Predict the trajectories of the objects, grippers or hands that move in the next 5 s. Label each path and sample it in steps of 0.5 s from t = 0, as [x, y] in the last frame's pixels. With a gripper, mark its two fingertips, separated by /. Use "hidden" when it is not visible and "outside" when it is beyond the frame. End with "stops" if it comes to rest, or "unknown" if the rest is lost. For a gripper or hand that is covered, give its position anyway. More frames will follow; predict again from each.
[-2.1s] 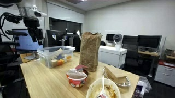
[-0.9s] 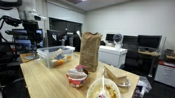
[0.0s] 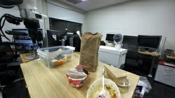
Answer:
red instant noodle cup: [77, 77] [77, 77] [77, 77] [77, 77] [77, 77] [77, 77] [77, 77] [76, 77] [74, 77] [72, 67] [76, 53]
gripper: [40, 46]/[35, 44] [49, 49]/[43, 46] [63, 54]/[56, 51] [77, 65]/[70, 61] [79, 73]/[73, 68] [78, 72]/[71, 67] [74, 73]/[67, 69] [73, 75]/[68, 73] [69, 73]/[68, 73] [66, 67]/[65, 67] [66, 43]/[65, 43]

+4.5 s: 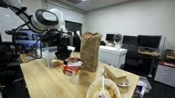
red instant noodle cup: [72, 67] [76, 52] [80, 37] [85, 23] [91, 24] [92, 26] [92, 27] [91, 32] hidden hidden hidden
brown paper bag: [90, 52] [90, 52] [90, 52] [90, 52] [90, 52] [90, 52] [90, 52] [89, 51] [88, 51] stops
gripper: [66, 65]/[65, 65] [66, 42]/[65, 42] [70, 27]/[69, 28] [79, 24]/[79, 24] [85, 24]/[84, 25] [86, 26]/[85, 26] [86, 26]/[85, 26] [85, 31]/[85, 31] [84, 36]/[83, 36] [84, 34]/[79, 33] [89, 28]/[81, 27]

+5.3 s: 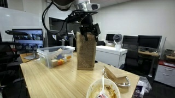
dirty paper bowl with plastic fork: [103, 93] [103, 93] [103, 93] [103, 93] [104, 92] [104, 92] [105, 92] [105, 88] [107, 72] [105, 51] [103, 37]
gripper: [97, 41]/[87, 41] [99, 55]/[89, 55] [102, 72]/[91, 71] [100, 75]/[90, 75] [102, 80]/[92, 80] [103, 84]/[96, 84] [98, 82]/[97, 82] [98, 77]/[98, 77] [98, 62]/[98, 63] [96, 45]/[96, 45] [92, 36]/[92, 37]

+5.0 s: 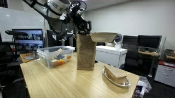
dirty paper bowl with plastic fork: [103, 37] [97, 27] [91, 27] [87, 26] [83, 26] [83, 27] [83, 29] [85, 30] [86, 30] hidden hidden
gripper: [92, 36]/[92, 37] [87, 28]/[87, 29] [82, 26]/[82, 26] [76, 24]/[76, 25] [74, 23]/[74, 23] [75, 23]/[75, 23] [75, 24]/[75, 24] [81, 24]/[80, 24] [83, 25]/[82, 25] [79, 31]/[78, 31] [78, 28]/[72, 26]

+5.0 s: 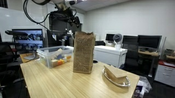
gripper: [78, 28]/[72, 26] [82, 12]/[75, 12] [104, 19]/[95, 20] [113, 41]/[103, 40] [110, 50]/[100, 49] [108, 51]/[97, 51] [102, 50]/[90, 52] [102, 60]/[87, 64] [103, 62]/[88, 66] [113, 65]/[99, 70] [122, 71]/[108, 76]

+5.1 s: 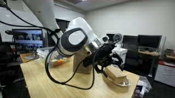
oval foil lid: [116, 78] [116, 78] [117, 78] [117, 77] [116, 77] [121, 75] [130, 71] [133, 57] [127, 47] [124, 43] [121, 39]
brown paper napkins: [115, 74] [115, 74] [115, 75] [116, 75] [115, 75] [119, 73] [127, 68] [128, 54] [121, 42] [119, 38] [117, 33]
gripper: [122, 71]/[108, 76] [117, 70]/[105, 76] [120, 73]/[109, 79] [119, 77]/[109, 84] [119, 80]/[112, 86] [118, 84]/[116, 86] [126, 78]/[126, 79] [131, 63]/[130, 64] [124, 53]/[123, 53] [120, 49]/[119, 50] [113, 41]/[112, 41]

